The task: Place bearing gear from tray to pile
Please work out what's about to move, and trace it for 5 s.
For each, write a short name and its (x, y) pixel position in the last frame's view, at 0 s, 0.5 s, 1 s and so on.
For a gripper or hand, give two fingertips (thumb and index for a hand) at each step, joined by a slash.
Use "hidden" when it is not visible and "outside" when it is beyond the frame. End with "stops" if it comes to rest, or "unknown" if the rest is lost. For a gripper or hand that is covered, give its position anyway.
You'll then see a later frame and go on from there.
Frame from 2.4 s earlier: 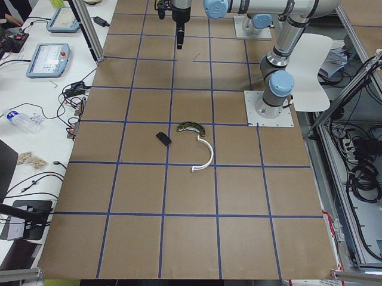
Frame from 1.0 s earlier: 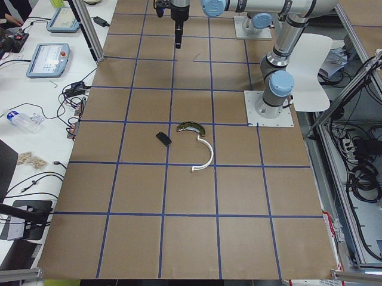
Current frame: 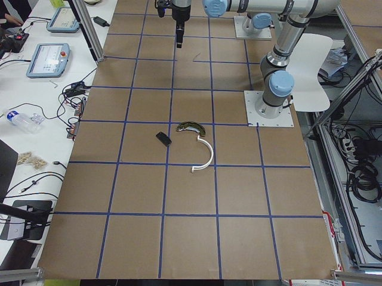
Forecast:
person's hand: (19, 21)/(23, 25) (16, 15)/(17, 19) (13, 9)/(12, 13) (10, 3)/(6, 6) (17, 13)/(19, 16) (20, 18)/(25, 21) stops

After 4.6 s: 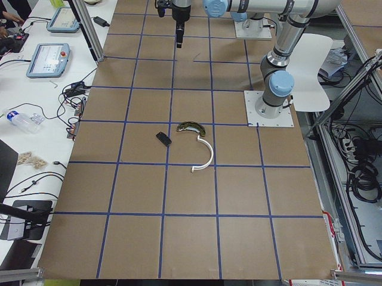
person's hand: (20, 19)/(24, 22) (20, 19)/(24, 22) (20, 19)/(24, 22) (20, 20)/(24, 23) (20, 20)/(24, 23) (20, 12)/(22, 16) (20, 3)/(21, 8) outside outside outside outside
robot's left gripper: (179, 48)/(180, 36) (179, 48)/(180, 36) (179, 48)/(180, 36) (179, 48)/(180, 36) (179, 48)/(180, 36) (179, 48)/(180, 36) (179, 48)/(180, 36) (179, 48)/(180, 36) (179, 48)/(180, 36) (175, 47)/(175, 35) (165, 45)/(166, 33)
robot's right gripper: outside outside outside outside (181, 5)/(179, 4) (183, 32)/(182, 30) (180, 52)/(179, 49) (180, 58)/(180, 56) (178, 55)/(177, 46) (173, 22)/(172, 14) outside

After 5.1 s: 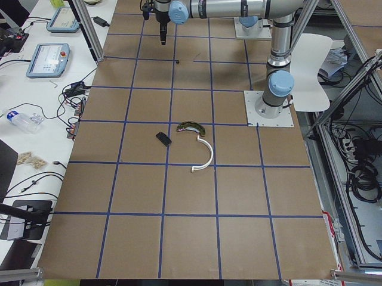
small black bearing gear: (177, 62) (177, 62) (177, 62) (177, 62) (177, 62) (177, 63) (172, 70) (165, 79) (160, 92) (161, 118) (161, 144)
person's hand: outside outside outside (5, 26)/(7, 31) (4, 28)/(7, 33) (11, 20)/(18, 23) (13, 19)/(21, 21) (14, 22)/(21, 23) stops
robot's left gripper: (164, 45)/(165, 33) (168, 52)/(169, 42) (173, 60)/(174, 51) (177, 65)/(177, 57) (178, 67)/(178, 60) (178, 67)/(178, 62) (177, 64)/(177, 61) (168, 69)/(168, 66) (160, 94)/(161, 91) (163, 130)/(164, 126) (162, 150)/(164, 146)

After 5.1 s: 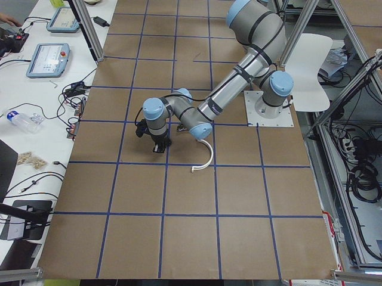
small black bearing gear: hidden hidden hidden (175, 48) hidden hidden hidden hidden (174, 61) stops
robot's left gripper: (162, 152)/(164, 148) (160, 156)/(166, 142) (158, 140)/(163, 125) (158, 116)/(162, 102) (163, 106)/(166, 93) (166, 97)/(168, 85) (167, 81)/(168, 69) (173, 68)/(174, 57) (171, 63)/(172, 54) (172, 65)/(173, 58) (173, 65)/(174, 59)
robot's right gripper: outside (169, 5)/(169, 3) (171, 29)/(171, 27) (176, 53)/(176, 50) (174, 56)/(174, 53) (166, 38)/(168, 30) (166, 1)/outside outside outside outside outside

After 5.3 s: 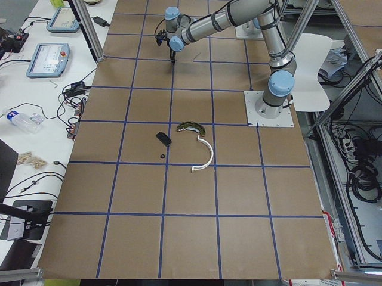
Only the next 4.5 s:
small black bearing gear: (174, 61) (171, 71) (168, 81) (166, 95) (166, 115) (165, 134) (165, 140) stops
robot's left gripper: (174, 64)/(174, 60) (171, 62)/(171, 60) (166, 75)/(167, 72) (167, 107)/(168, 104) (168, 131)/(169, 127) (165, 137)/(166, 134) (164, 140)/(167, 132) (161, 128)/(165, 115) (169, 83)/(170, 71) (183, 49)/(184, 38)

